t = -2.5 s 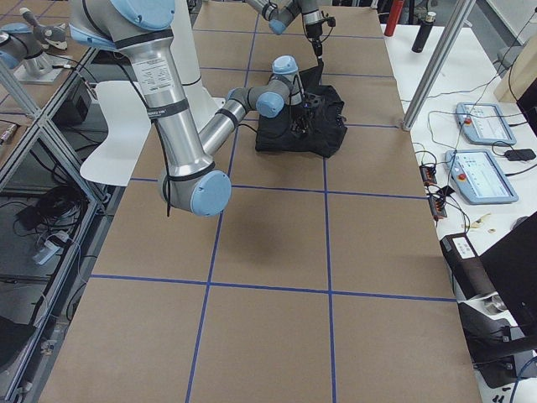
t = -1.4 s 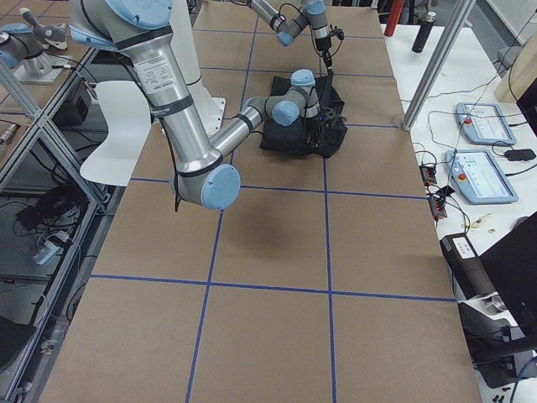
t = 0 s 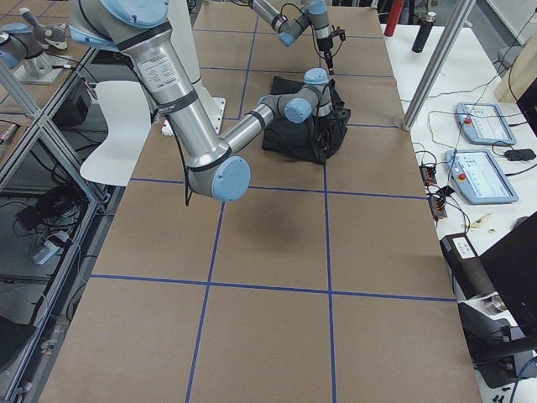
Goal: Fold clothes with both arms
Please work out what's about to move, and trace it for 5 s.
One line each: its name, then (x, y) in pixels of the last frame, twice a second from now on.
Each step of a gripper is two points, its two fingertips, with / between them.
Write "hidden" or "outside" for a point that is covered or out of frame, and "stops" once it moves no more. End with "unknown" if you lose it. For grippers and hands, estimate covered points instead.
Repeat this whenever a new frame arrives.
black garment: (304, 119) (303, 119) (303, 119) (303, 119) (303, 119) (303, 119) (303, 119) (303, 119) (304, 117) (307, 114) (319, 111)
robot's left gripper: (331, 73)/(331, 75) (325, 64)/(324, 69) (304, 60)/(302, 64) (278, 73)/(276, 76) (274, 76)/(272, 79) (274, 77)/(272, 80) (274, 80)/(273, 81) (273, 80)/(273, 81) (276, 78)/(276, 78) (302, 70)/(302, 70) (345, 70)/(345, 70)
robot's right gripper: (329, 146)/(326, 152) (332, 136)/(325, 150) (321, 136)/(316, 152) stops

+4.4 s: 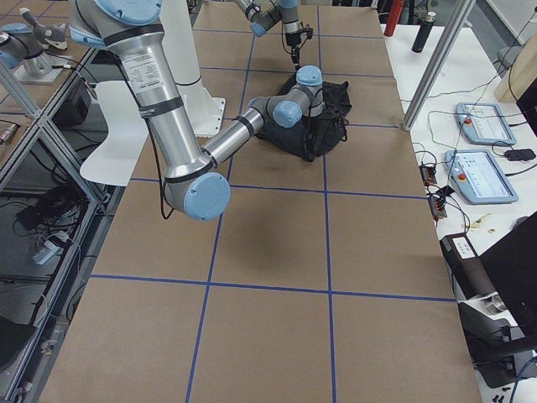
black garment: (305, 115) (317, 111) (329, 107) (338, 104) stops
robot's left gripper: (297, 71)/(297, 71) (341, 69)/(340, 70) (364, 71)/(364, 71) (374, 61)/(372, 66) (368, 53)/(362, 62) (360, 53)/(355, 61) stops
robot's right gripper: (316, 135)/(313, 152) (316, 136)/(313, 153) (316, 136)/(313, 153) (316, 135)/(313, 152) (317, 126)/(314, 143) (318, 111)/(317, 126) (306, 104)/(309, 115) (296, 102)/(300, 108) (300, 106)/(303, 108) (302, 107)/(305, 110) (304, 108)/(305, 109)

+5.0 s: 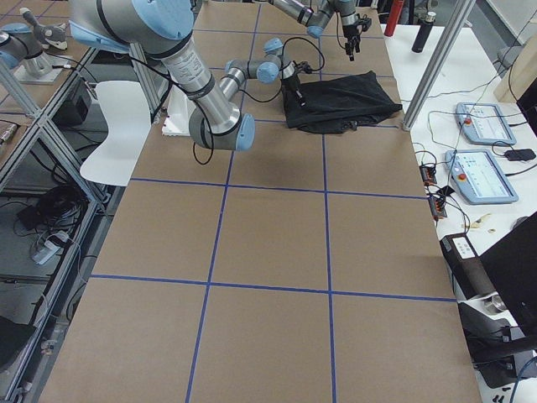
robot's left gripper: (357, 53)/(352, 61) (357, 53)/(352, 61) (357, 53)/(352, 61) (357, 53)/(352, 61) (357, 53)/(352, 61) (357, 53)/(352, 61) (357, 53)/(352, 61) (358, 53)/(352, 61) (357, 54)/(352, 62) (351, 63)/(347, 70) (326, 75)/(325, 80)
robot's right gripper: (304, 108)/(305, 109) (304, 109)/(304, 109) (304, 109)/(304, 109) (302, 108)/(304, 110) (302, 109)/(304, 110) (304, 109)/(304, 109) (311, 115)/(311, 115) (304, 131)/(304, 131) (302, 130)/(303, 133) (314, 121)/(317, 133) (325, 120)/(327, 134)

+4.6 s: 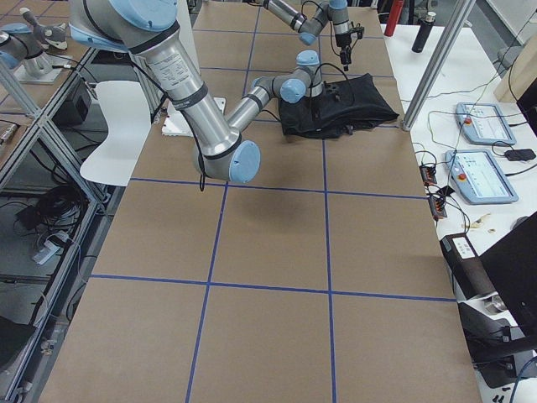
black garment: (336, 107) (336, 107) (336, 107) (336, 107) (336, 107) (336, 107) (336, 107) (332, 106) (327, 105) (321, 103) (319, 102)
robot's left gripper: (349, 65)/(346, 72) (322, 76)/(321, 81) (292, 83)/(294, 85) (282, 90)/(287, 93) (279, 93)/(284, 96) (279, 95)/(282, 97) (280, 96)/(282, 97) (278, 94)/(278, 94) (269, 83)/(269, 83) stops
robot's right gripper: (316, 121)/(319, 133) (326, 120)/(327, 134) (328, 121)/(329, 135) (328, 120)/(329, 135) (329, 120)/(329, 135) (328, 120)/(328, 134) (328, 120)/(328, 134) (324, 117)/(324, 132) (303, 109)/(299, 124) (288, 115)/(281, 130) (292, 119)/(286, 134)

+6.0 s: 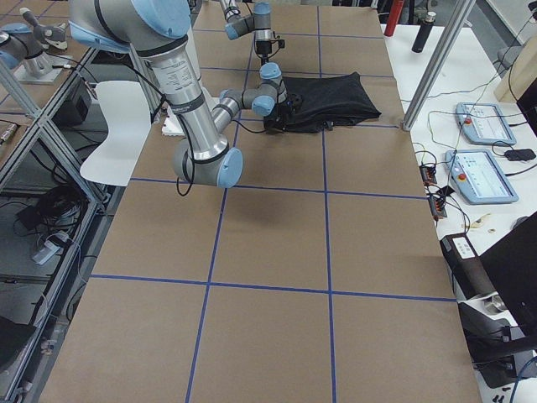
black garment: (319, 102) (319, 102) (319, 102) (319, 102) (316, 103) (310, 104) (301, 107) (292, 109) (294, 111) (298, 111) (302, 112)
robot's left gripper: (266, 83)/(266, 83) (266, 83)/(266, 83) (266, 82)/(266, 83) (266, 82)/(266, 83) (266, 82)/(266, 83) (260, 80)/(260, 80) (247, 68)/(247, 68) (250, 66)/(250, 66) (267, 71)/(267, 71) (279, 73)/(279, 73) (292, 78)/(293, 78)
robot's right gripper: (291, 119)/(285, 131) (289, 120)/(284, 131) (289, 121)/(284, 131) (288, 124)/(285, 129) (287, 124)/(287, 124) (269, 114)/(269, 115) (244, 98)/(244, 98) (254, 102)/(253, 102) (272, 109)/(272, 110) (286, 106)/(286, 107) (299, 110)/(299, 111)

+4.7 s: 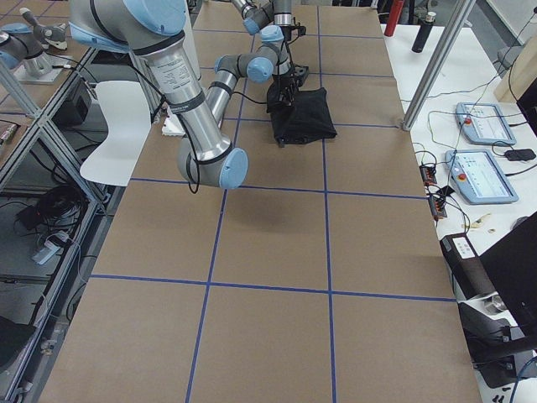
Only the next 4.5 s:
black garment: (300, 112) (303, 112) (306, 114) (309, 116) stops
robot's left gripper: (284, 73)/(284, 73) (297, 80)/(297, 81) (304, 84)/(304, 84) (310, 88)/(310, 89) (316, 82)/(317, 85) (320, 72)/(321, 76) stops
robot's right gripper: (292, 107)/(291, 108) (304, 113)/(304, 113) (317, 121)/(317, 122) (321, 126)/(321, 127) (332, 120)/(328, 126) (324, 99)/(318, 113) (292, 100)/(290, 106) (291, 108)/(291, 108) (308, 113)/(308, 113) (341, 112)/(341, 112)

